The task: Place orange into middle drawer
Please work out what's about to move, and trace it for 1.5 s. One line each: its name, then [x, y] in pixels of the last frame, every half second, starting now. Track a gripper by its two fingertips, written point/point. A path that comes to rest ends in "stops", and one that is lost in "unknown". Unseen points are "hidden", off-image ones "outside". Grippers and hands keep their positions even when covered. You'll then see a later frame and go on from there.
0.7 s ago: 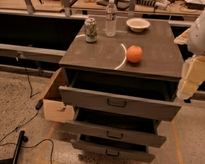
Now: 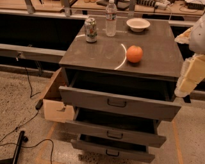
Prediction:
white robot gripper with yellow fingers: [180, 95]/[177, 92] [172, 86]/[171, 83] [163, 75]/[162, 72] [158, 68]/[156, 65]

